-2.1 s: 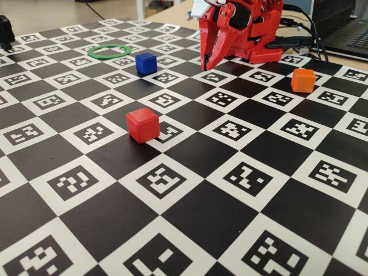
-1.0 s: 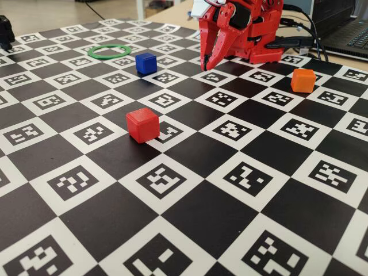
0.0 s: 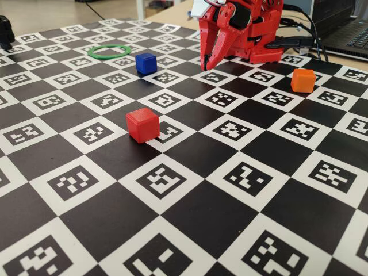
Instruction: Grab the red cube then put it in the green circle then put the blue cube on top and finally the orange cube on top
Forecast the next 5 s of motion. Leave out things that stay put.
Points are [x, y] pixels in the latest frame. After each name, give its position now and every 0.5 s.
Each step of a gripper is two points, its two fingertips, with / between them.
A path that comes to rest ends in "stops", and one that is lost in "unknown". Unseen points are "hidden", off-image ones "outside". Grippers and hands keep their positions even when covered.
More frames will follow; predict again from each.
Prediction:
red robot gripper: [208, 70]/[204, 71] [208, 70]/[204, 71] [208, 70]/[204, 71] [214, 65]/[210, 65] [222, 58]/[217, 59] [236, 42]/[237, 42] [216, 51]/[231, 47] [167, 76]/[202, 69] [133, 106]/[175, 98] [123, 123]/[166, 113] [118, 138]/[162, 126]

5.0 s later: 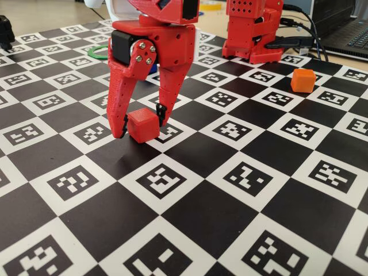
red cube: [143, 125] [145, 122] [143, 108] [121, 50] [106, 15] [103, 18] [105, 30] [106, 37] [110, 41] [110, 43] [109, 45]
red robot gripper: [118, 138]/[162, 126] [127, 135]/[162, 123] [129, 120]/[158, 109] [109, 59]/[134, 52] [96, 21]/[118, 18] [94, 23]/[113, 19] [97, 35]/[115, 32] [98, 42]/[116, 38] [102, 47]/[120, 43] [98, 49]/[120, 45] [94, 51]/[120, 46]

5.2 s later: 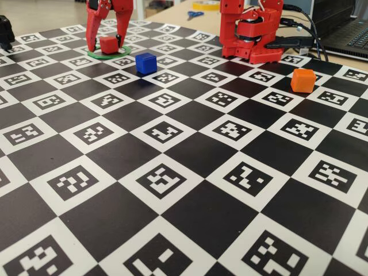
blue cube: [146, 64] [146, 64] [146, 64] [146, 64] [146, 64] [146, 64] [146, 64] [145, 64] [146, 64] [146, 56] [142, 39]
red robot gripper: [92, 52]/[120, 47] [90, 43]/[119, 40] [88, 5]/[121, 4] [104, 18]/[137, 16] [120, 32]/[154, 28] [122, 46]/[155, 41] [124, 59]/[156, 54] [127, 68]/[157, 63] [134, 70]/[157, 64] [137, 62]/[156, 57] [133, 45]/[152, 40]

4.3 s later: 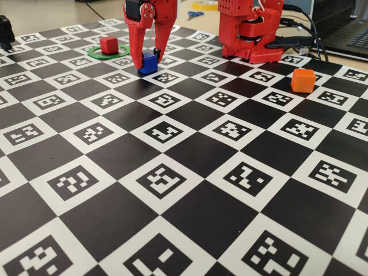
blue cube: [147, 63] [143, 46] [140, 29] [130, 16] [116, 13] [110, 20] [107, 26] [106, 26] [108, 29] stops
red robot gripper: [139, 69]/[158, 63] [135, 52]/[154, 46] [131, 34]/[150, 30] [121, 20]/[140, 16] [107, 17]/[126, 14] [101, 24]/[120, 21] [98, 30]/[116, 26] [97, 30]/[115, 27] [99, 33]/[117, 29] [99, 34]/[119, 30] [85, 33]/[118, 30]

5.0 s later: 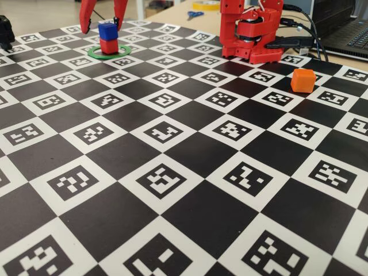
red robot gripper: [85, 33]/[118, 30] outside outside outside outside outside [314, 49]/[307, 42] [313, 69]/[306, 59] [312, 88]/[304, 76] [310, 92]/[304, 78] [308, 95]/[303, 81]

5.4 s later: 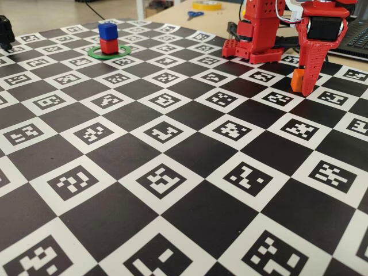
orange cube: [303, 81] [303, 80] [292, 75] hidden hidden hidden hidden hidden [104, 1] [105, 5] [106, 9]
red robot gripper: [306, 96]/[302, 82] [305, 94]/[302, 82] [294, 89]/[292, 76] outside outside outside outside outside [94, 6]/[113, 2] [95, 11]/[114, 7] [96, 16]/[115, 11]

